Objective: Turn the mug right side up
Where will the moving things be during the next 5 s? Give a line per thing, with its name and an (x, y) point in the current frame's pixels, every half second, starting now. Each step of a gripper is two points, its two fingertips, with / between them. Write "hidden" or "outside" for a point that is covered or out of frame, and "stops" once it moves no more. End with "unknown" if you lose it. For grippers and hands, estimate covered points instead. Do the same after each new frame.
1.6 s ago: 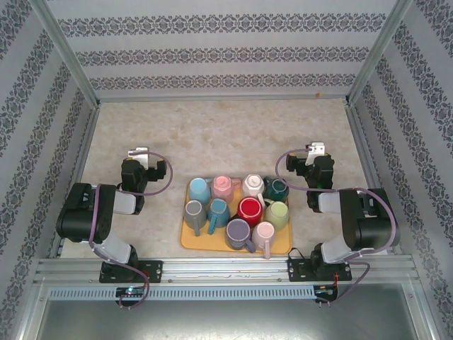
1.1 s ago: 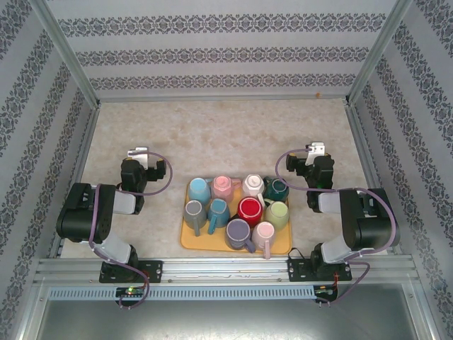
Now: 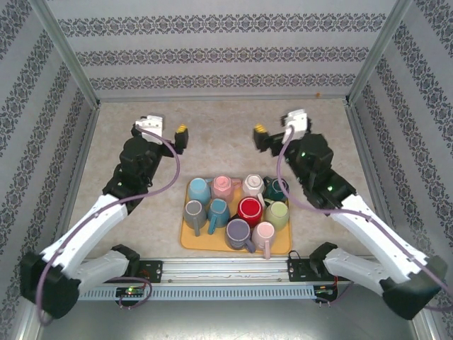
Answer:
gray mug: (195, 215) (195, 215) (195, 215) (195, 215) (195, 215) (195, 215) (195, 217) (196, 217) (196, 218) (198, 215) (203, 202)
robot's left gripper: (151, 120)/(180, 125) (142, 167)/(172, 168) (119, 179)/(150, 178) (92, 184)/(124, 174) (85, 187)/(116, 174) (84, 188)/(115, 175) (82, 189)/(113, 175) (81, 190)/(113, 176) (81, 190)/(112, 175) (81, 189)/(112, 175) (91, 185)/(122, 173)
robot's right gripper: (261, 124)/(291, 117) (248, 166)/(275, 160) (191, 210)/(213, 201) (183, 209)/(204, 204) (185, 208)/(207, 204) (182, 209)/(204, 205) (184, 210)/(203, 205) (185, 212)/(205, 207) (185, 213)/(207, 207) (188, 214)/(207, 208) (192, 212)/(206, 208)

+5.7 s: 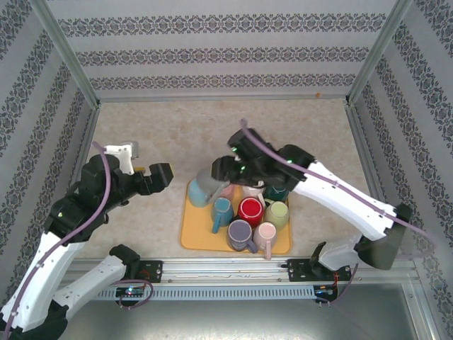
gray mug: (211, 183) (218, 160) (225, 138) (224, 125) (210, 126) (197, 127) (187, 123) (183, 119) stops
robot's left gripper: (146, 169)/(171, 167) (201, 162)/(209, 153) (218, 142)/(218, 136) (222, 137)/(222, 136) (213, 136)/(214, 135) (192, 134)/(195, 134) (180, 134)/(183, 134) (179, 129)/(182, 129) (177, 127)/(184, 128) (168, 121)/(182, 121) (165, 125)/(179, 124)
robot's right gripper: (216, 173)/(230, 175) (240, 131)/(248, 140) (241, 126)/(246, 135) (242, 123)/(245, 132) (255, 131)/(269, 143) (251, 155)/(272, 159) (252, 161)/(274, 163) (251, 163)/(273, 165) (250, 164)/(273, 165) (252, 163)/(276, 163) (229, 200)/(251, 190)

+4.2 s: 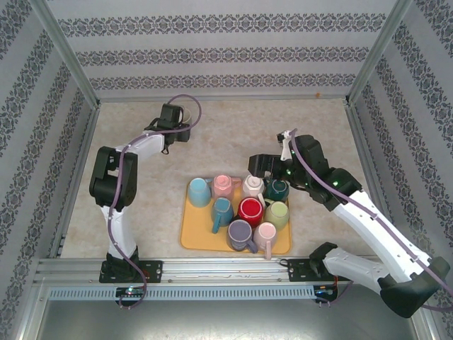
light blue mug: (200, 192) (200, 192) (200, 192) (200, 192) (200, 191) (201, 189) (200, 188) (194, 160) (210, 133) (222, 122) (226, 120)
robot's left gripper: (174, 129)/(185, 130) (162, 112)/(177, 111) (159, 145)/(174, 144) (134, 154)/(152, 151) (128, 154)/(147, 150) (134, 154)/(152, 152) (134, 154)/(153, 152) (131, 148)/(150, 146) (167, 142)/(183, 145) (211, 138)/(215, 140) (219, 134)/(219, 136)
robot's right gripper: (251, 161)/(275, 163) (245, 175)/(268, 170) (220, 199)/(243, 190) (184, 192)/(205, 178) (194, 200)/(200, 176) (202, 195)/(205, 173) (198, 194)/(201, 178) (193, 176)/(200, 161) (223, 119)/(234, 125) (231, 109)/(233, 121) (238, 111)/(238, 124)

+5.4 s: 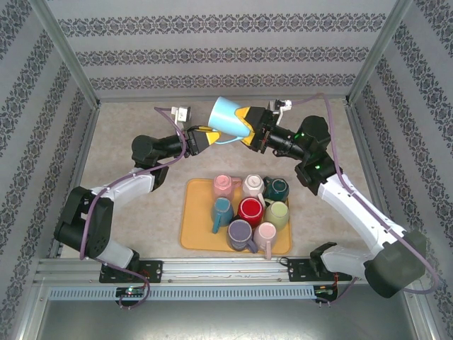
light blue mug: (230, 119) (225, 115) (219, 111) hidden hidden hidden hidden (202, 121) stops
robot's left gripper: (220, 131)/(218, 134) (219, 134)/(218, 135) (211, 123)/(213, 123) (207, 129)/(210, 130) (206, 132)/(208, 132) (200, 131)/(202, 131) (195, 128)/(206, 129) (188, 120)/(198, 120) (183, 153)/(194, 154) (177, 166)/(189, 167) (172, 163)/(184, 165)
robot's right gripper: (237, 115)/(235, 127) (238, 117)/(236, 131) (279, 134)/(294, 146) (277, 153)/(299, 161) (278, 159)/(301, 165) (275, 163)/(297, 169) (273, 163)/(296, 169) (250, 174)/(273, 170) (245, 187)/(269, 180) (257, 225)/(282, 222) (256, 229)/(281, 232)

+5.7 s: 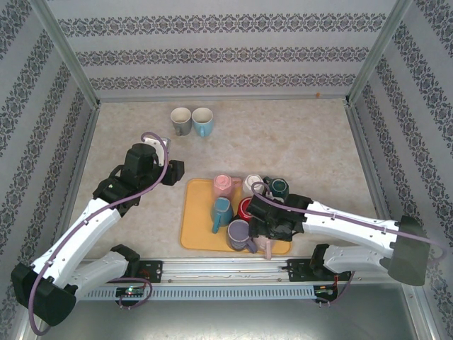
tall pale pink mug: (265, 237) (266, 238) (268, 234) (250, 180) (238, 138) (235, 132) (231, 128) (222, 123) (213, 117) (198, 131) (190, 137)
robot's left gripper: (168, 162)/(182, 164) (168, 162)/(181, 165) (169, 163)/(182, 165) (189, 156)/(201, 158) (218, 153)/(218, 154) (223, 147)/(217, 147) (228, 146)/(222, 146) (228, 146)/(227, 146) (210, 134)/(211, 135) (188, 151)/(192, 152) (188, 147)/(191, 148)
robot's right gripper: (256, 232)/(277, 234) (259, 232)/(277, 234) (264, 225)/(281, 227) (252, 174)/(266, 179) (250, 131)/(255, 139) (249, 127)/(251, 135) (245, 129)/(247, 137) (245, 129)/(248, 138) (265, 137)/(281, 145) (265, 157)/(289, 159) (267, 161)/(291, 162)

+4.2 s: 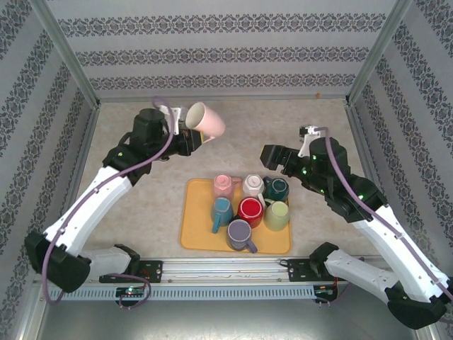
tall pale pink mug: (205, 121) (193, 137) (189, 136) stops
robot's left gripper: (199, 136)/(202, 136) (187, 148)/(190, 149) (186, 145)/(189, 146) (184, 146)/(187, 146) (185, 146)/(187, 146) (183, 144)/(190, 145) (180, 136)/(192, 137) (172, 126)/(186, 127) (161, 157)/(175, 158) stops
robot's right gripper: (264, 149)/(286, 154) (265, 160)/(289, 161) (268, 162)/(292, 163) (267, 164)/(291, 165) (265, 165)/(290, 165) (263, 165)/(288, 165) (261, 166)/(288, 165) (253, 182)/(278, 175) (218, 188)/(239, 171) (216, 189)/(233, 170) (214, 192)/(229, 177)

